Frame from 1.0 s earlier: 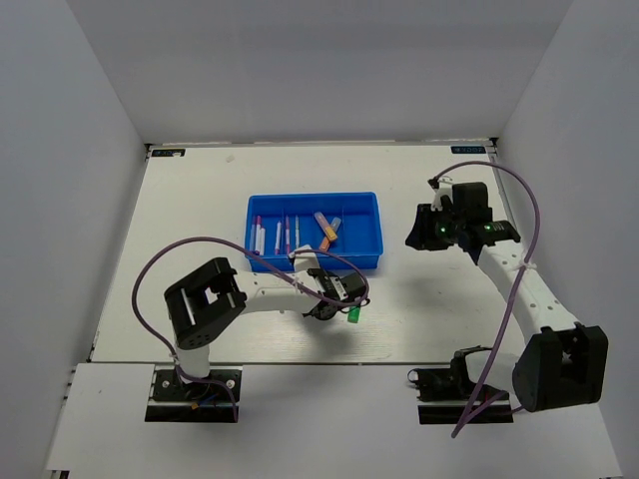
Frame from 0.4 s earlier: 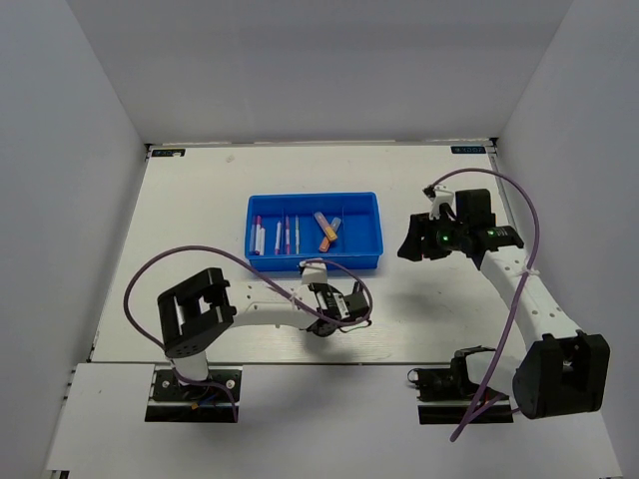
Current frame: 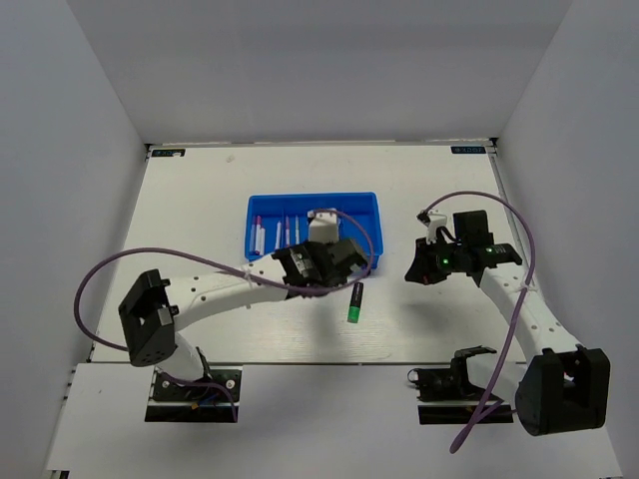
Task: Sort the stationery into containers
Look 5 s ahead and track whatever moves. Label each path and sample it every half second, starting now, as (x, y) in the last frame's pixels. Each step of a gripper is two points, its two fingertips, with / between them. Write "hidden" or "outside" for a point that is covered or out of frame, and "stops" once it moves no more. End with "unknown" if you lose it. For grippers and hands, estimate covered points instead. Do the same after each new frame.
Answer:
black highlighter with green cap: (355, 302) (355, 302) (355, 302) (355, 302) (355, 302) (357, 303) (359, 298) (354, 279) (354, 235) (354, 221) (347, 228)
robot's left gripper: (325, 269)/(335, 269) (366, 228)/(374, 227) (351, 226)/(365, 224) (346, 234)/(347, 233) (262, 294)/(290, 297) (234, 307)/(263, 308) (230, 309)/(259, 309) (235, 308)/(264, 310) (235, 307)/(265, 308) (231, 307)/(263, 309) (234, 293)/(268, 292)
robot's right gripper: (406, 277)/(406, 277) (405, 280)/(411, 279) (400, 283)/(415, 278) (393, 288)/(397, 286) (355, 299)/(368, 294) (347, 295)/(360, 290) (354, 303)/(360, 300) (347, 290)/(353, 286) (341, 199)/(348, 196) (347, 210)/(366, 203) (353, 218)/(380, 206)

